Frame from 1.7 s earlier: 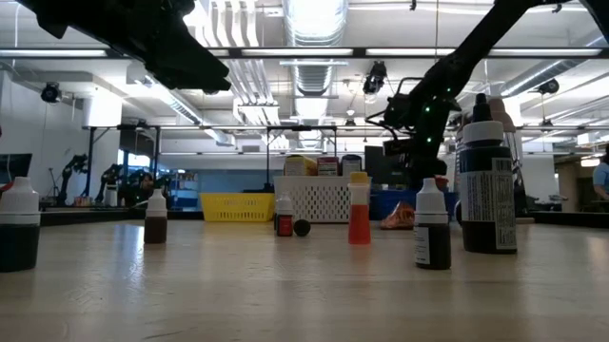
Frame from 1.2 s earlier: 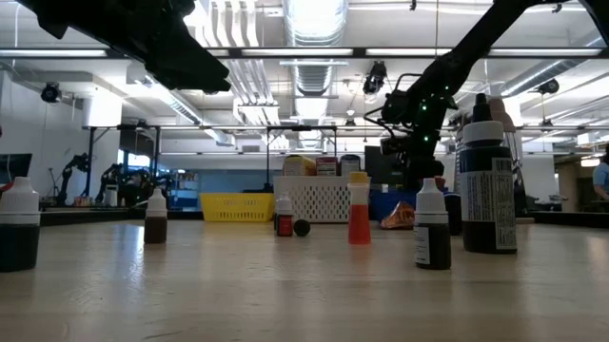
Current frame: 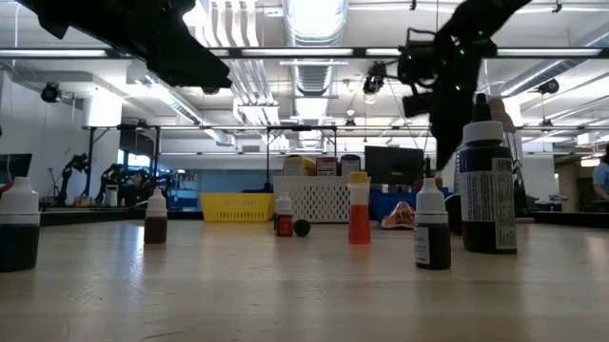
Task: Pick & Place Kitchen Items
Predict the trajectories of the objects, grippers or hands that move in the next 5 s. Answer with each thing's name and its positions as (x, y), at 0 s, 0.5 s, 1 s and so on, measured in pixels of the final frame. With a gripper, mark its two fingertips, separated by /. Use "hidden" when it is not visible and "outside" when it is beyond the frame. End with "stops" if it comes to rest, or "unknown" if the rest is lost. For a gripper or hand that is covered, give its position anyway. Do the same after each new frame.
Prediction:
robot's left gripper: (230, 85)/(228, 73) (232, 75)/(233, 60) (228, 66)/(230, 49) (228, 66)/(229, 50) (227, 68)/(231, 53) (227, 68)/(231, 53) (224, 75)/(228, 61) (222, 79)/(226, 65) (222, 80)/(225, 67) (218, 88)/(219, 77) (218, 89)/(219, 77)
robot's right gripper: (436, 170)/(436, 170) (449, 205)/(449, 205) (438, 210)/(438, 210) (425, 176)/(425, 176) (395, 114)/(395, 114) (394, 111)/(394, 111) (403, 110)/(403, 110) (407, 95)/(397, 93) (440, 108)/(412, 107) (466, 145)/(425, 145) (470, 182)/(428, 181)

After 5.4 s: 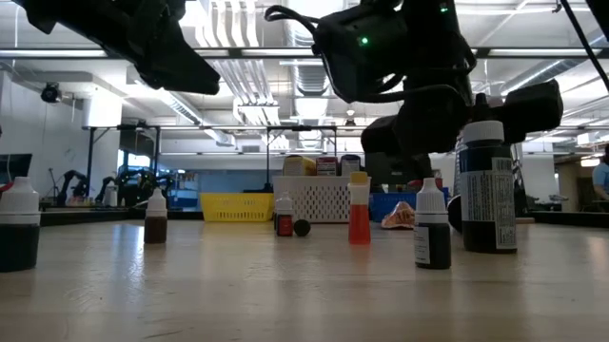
spice jar with black lid: (456, 212) (455, 212) (451, 199) (445, 178) (439, 156) (399, 122) (384, 134) (389, 152) (388, 163) (386, 175) (383, 187)
robot's right gripper: (494, 192)/(435, 194) (485, 208)/(423, 207) (492, 234)/(439, 233) (482, 234)/(445, 233) (461, 179)/(428, 176) (372, 107)/(368, 105) (368, 123)/(375, 124) (373, 140)/(385, 140) (375, 145)/(387, 145) (362, 179)/(373, 178) (363, 185)/(376, 183)

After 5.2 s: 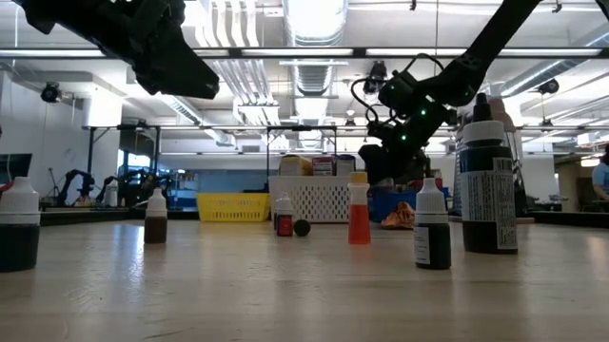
orange foil packet: (403, 217) (403, 217) (403, 217) (403, 217) (403, 217) (403, 217) (403, 217) (405, 207) (408, 192) (411, 177) (373, 114)
robot's left gripper: (213, 97)/(216, 83) (213, 96)/(217, 82) (214, 95)/(217, 82) (214, 95)/(217, 81) (213, 95)/(219, 78) (213, 96)/(219, 79) (213, 96)/(218, 79) (213, 97)/(219, 79) (213, 97)/(219, 79) (213, 97)/(219, 79) (233, 57)/(241, 28)
robot's right gripper: (363, 186)/(377, 184) (354, 148)/(368, 146) (412, 117)/(403, 119) (469, 161)/(439, 155) (462, 199)/(414, 196) (429, 214)/(382, 211) (430, 207)/(390, 207) (426, 222)/(392, 223) (419, 224)/(400, 224) (408, 196)/(401, 195) (367, 118)/(366, 118)

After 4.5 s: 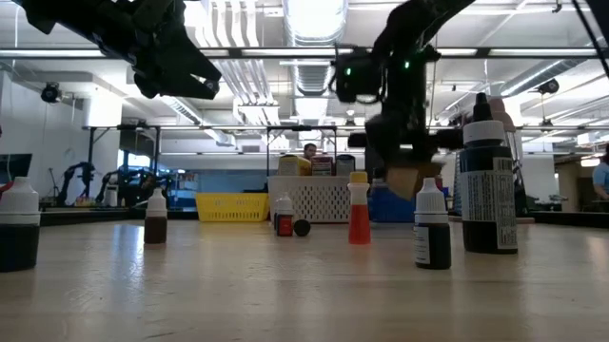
orange foil packet: (411, 177) (373, 114) (334, 50) (338, 38) (341, 26) (344, 16) (344, 15) (335, 13) (318, 11) (298, 8) (284, 5)
robot's left gripper: (213, 97)/(219, 79) (233, 57)/(241, 28) (277, 17)/(289, 0) outside outside outside outside outside outside outside outside
robot's right gripper: (408, 196)/(401, 195) (367, 118)/(366, 118) (326, 61)/(329, 62) (328, 32)/(326, 36) (331, 13)/(328, 18) (332, 12)/(328, 17) (332, 12)/(328, 17) (333, 12)/(327, 22) (380, 29)/(368, 50) (390, 20)/(382, 37) outside/(343, 7)

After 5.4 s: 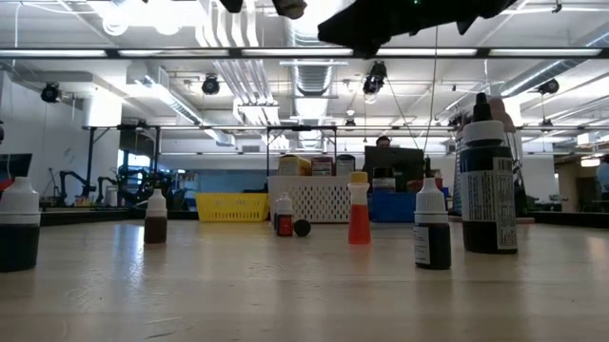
orange foil packet: (289, 1) (289, 2) (288, 2) (288, 3) (289, 2) (290, 1) (287, 1) (284, 0) (281, 4) (286, 17) (294, 27)
robot's right gripper: (319, 26)/(318, 34) (310, 15)/(311, 20) outside/(308, 2) outside (308, 1)/(308, 5) outside (297, 7)/(297, 8) (302, 19)/(302, 19) (313, 13)/(314, 15) outside outside/(323, 8)

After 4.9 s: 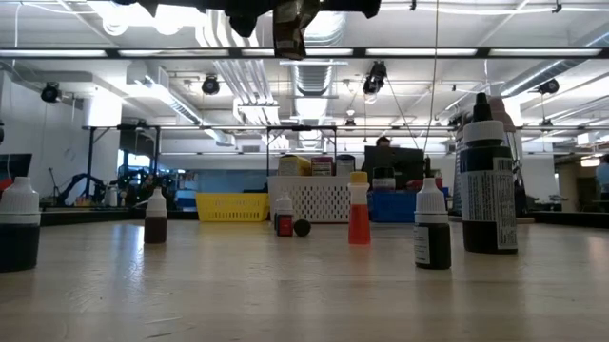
orange foil packet: (294, 27) (296, 28) (304, 25) (315, 30) (332, 46) (349, 63) (368, 102) (391, 174) (406, 212) stops
robot's left gripper: outside (295, 1)/(295, 1) outside outside outside (275, 0)/outside (271, 18)/(273, 4) (272, 15)/(274, 2) (271, 16)/(274, 3) (295, 74)/(295, 69) (329, 110)/(331, 109)
robot's right gripper: outside/(317, 8) outside outside/(312, 1) outside (321, 7)/(321, 7) (353, 36)/(353, 36) (367, 78)/(367, 78) (384, 104)/(384, 104) (395, 119)/(395, 119) (431, 135)/(431, 135) (440, 128)/(442, 135)

